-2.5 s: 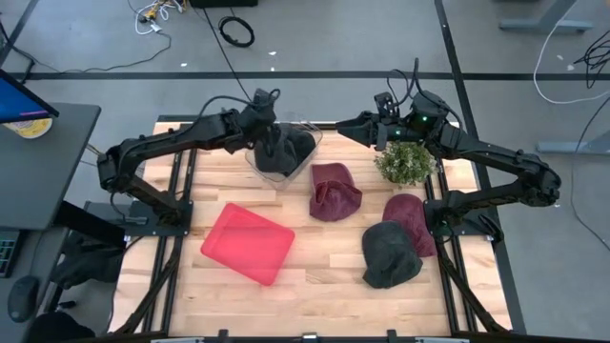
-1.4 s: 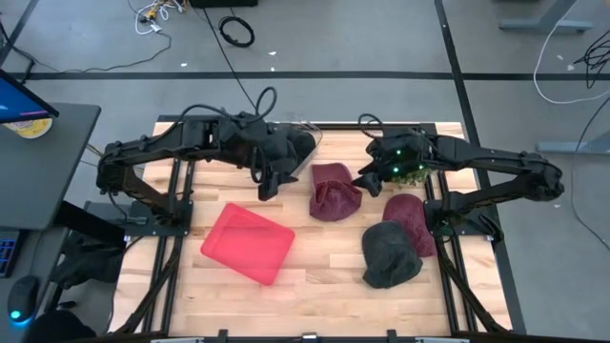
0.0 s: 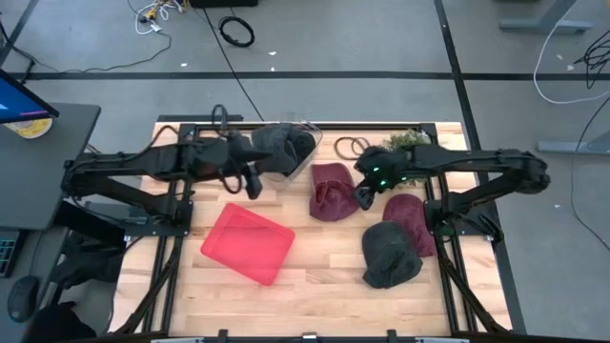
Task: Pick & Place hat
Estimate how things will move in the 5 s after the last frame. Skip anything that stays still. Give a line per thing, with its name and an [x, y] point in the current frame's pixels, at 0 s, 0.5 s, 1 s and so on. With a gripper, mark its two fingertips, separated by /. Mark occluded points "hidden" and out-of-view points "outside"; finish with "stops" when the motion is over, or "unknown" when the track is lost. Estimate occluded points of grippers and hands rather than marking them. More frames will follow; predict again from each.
maroon cap: [335, 192] [335, 192] [333, 192] [334, 196] [334, 182] [331, 136] [328, 97] [331, 91] [333, 89] [329, 91] [325, 90]
robot's left gripper: [273, 155]/[276, 162] [270, 153]/[273, 161] [270, 153]/[273, 161] [270, 153]/[273, 161] [270, 152]/[273, 160] [270, 136]/[274, 145] [275, 116]/[276, 119] [273, 100]/[270, 100] [291, 102]/[287, 104] stops
robot's right gripper: [351, 197]/[360, 186] [350, 204]/[363, 194] [348, 205]/[360, 195] [353, 205]/[354, 204] [353, 187]/[353, 187] [356, 128]/[355, 128] [357, 122]/[356, 122] [365, 119]/[364, 118] [368, 118]/[367, 118] [362, 120]/[361, 120] [357, 118]/[357, 117]

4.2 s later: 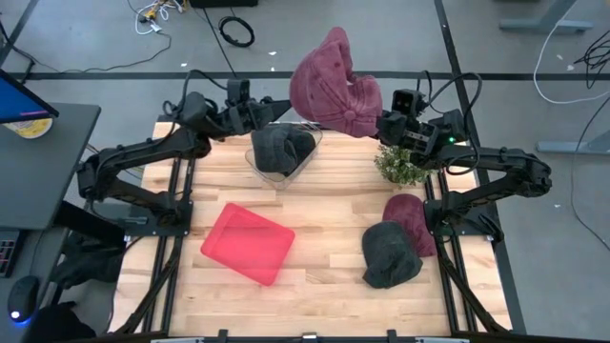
maroon cap: [333, 90] [326, 92] [325, 85] [303, 65] [283, 109] [270, 185] [246, 213] [234, 234] [233, 240] stops
robot's left gripper: [294, 102]/[288, 105] [295, 99]/[289, 105] [286, 98]/[285, 98] [266, 87]/[266, 87] [247, 108]/[247, 108] [243, 173]/[243, 173] [225, 196]/[225, 196] [221, 210]/[221, 210] [212, 208]/[213, 208] [220, 213]/[221, 213] [231, 218]/[232, 218]
robot's right gripper: [368, 118]/[367, 118] [357, 119]/[356, 119] [358, 119]/[351, 117] [371, 142]/[342, 134] [356, 152]/[346, 143] [352, 154]/[347, 146] stops

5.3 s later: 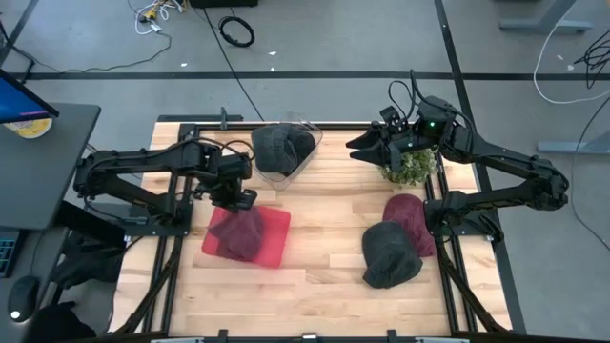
robot's left gripper: [236, 211]/[237, 211] [231, 219]/[232, 219] [245, 215]/[246, 215] [237, 218]/[246, 220] [231, 202]/[240, 202] [238, 148]/[241, 150] [258, 156]/[261, 161] [270, 173]/[273, 177] stops
robot's right gripper: [350, 155]/[346, 146] [350, 155]/[346, 146] [350, 155]/[346, 146] [349, 154]/[346, 145] [349, 158]/[347, 150] [362, 189]/[368, 183] [374, 212]/[378, 199] [383, 228]/[380, 213] [382, 232]/[376, 218] [384, 231]/[381, 222] [389, 227]/[389, 227]

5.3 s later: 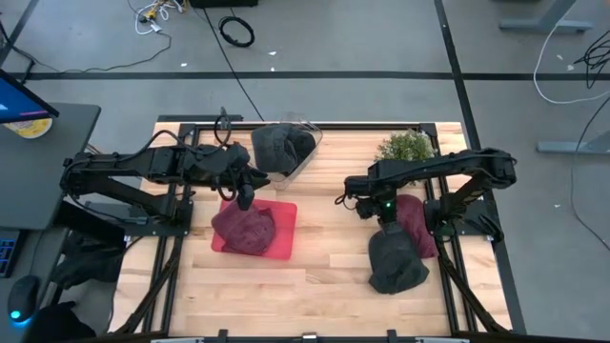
dark gray cap: [396, 262] [396, 262] [396, 262] [376, 250] [352, 237] [326, 214] [293, 195] [283, 185] [292, 198] [301, 211] [304, 215]
robot's left gripper: [267, 176]/[270, 181] [267, 176]/[270, 182] [268, 177]/[270, 183] [267, 176]/[270, 181] [271, 177]/[273, 182] [277, 168]/[278, 173] [278, 167]/[279, 176] [287, 167]/[286, 175] [287, 169]/[287, 169] [286, 172]/[286, 172] [283, 198]/[281, 208]
robot's right gripper: [388, 230]/[386, 226] [388, 240]/[382, 224] [394, 245]/[390, 232] [388, 237]/[387, 236] [370, 221]/[370, 221] [356, 196]/[356, 196] [329, 183]/[329, 182] [321, 175]/[320, 172] [327, 171]/[325, 152] stops

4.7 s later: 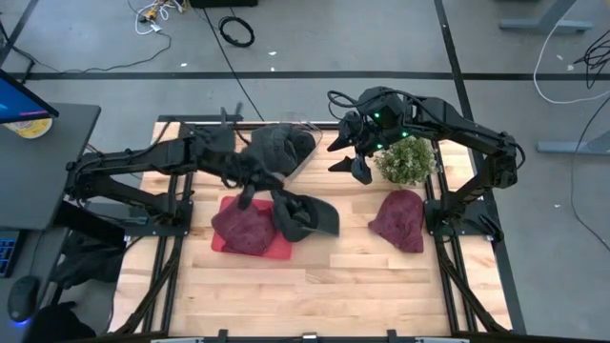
dark gray cap: [304, 215] [304, 215] [304, 215] [304, 215] [302, 201] [293, 169] [289, 156] [288, 149] [285, 128] [283, 104] [286, 88]
robot's left gripper: [283, 184]/[283, 186] [285, 202]/[280, 216] [284, 207]/[278, 222] [290, 211]/[282, 225] [285, 197]/[285, 198] [279, 145]/[279, 146] [275, 133]/[274, 134] [274, 129]/[274, 130] [253, 71]/[259, 85] [248, 64]/[262, 88] [234, 69]/[254, 97]
robot's right gripper: [330, 170]/[329, 152] [328, 169]/[328, 151] [330, 170]/[330, 153] [327, 169]/[327, 152] [327, 169]/[327, 151] [326, 168]/[327, 151] [309, 173]/[311, 158] [306, 170]/[306, 169] [309, 152]/[309, 152] [316, 137]/[316, 137] [314, 126]/[314, 126]

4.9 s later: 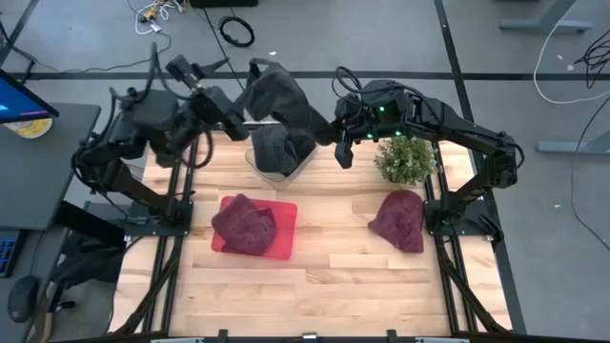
dark gray cap: [283, 102] [298, 40] [313, 27] [314, 27] [306, 31] [310, 37] [319, 47] [309, 66] [289, 101] [287, 120] [286, 139]
robot's left gripper: [230, 60]/[251, 87] [251, 89]/[266, 117] [280, 75]/[289, 99] [282, 75]/[293, 97] [279, 61]/[292, 80] [280, 56]/[289, 70] [283, 61]/[283, 62] [266, 53]/[267, 54] [266, 91]/[266, 92] [281, 119]/[281, 120] [273, 134]/[272, 135]
robot's right gripper: [317, 134]/[317, 133] [309, 79]/[309, 79] [316, 62]/[316, 62] [316, 62]/[316, 61] [315, 63]/[315, 63] [306, 67]/[306, 67] [306, 67]/[306, 67] [321, 97]/[311, 87] [355, 121]/[349, 109] [339, 123]/[337, 114] [326, 127]/[325, 119]

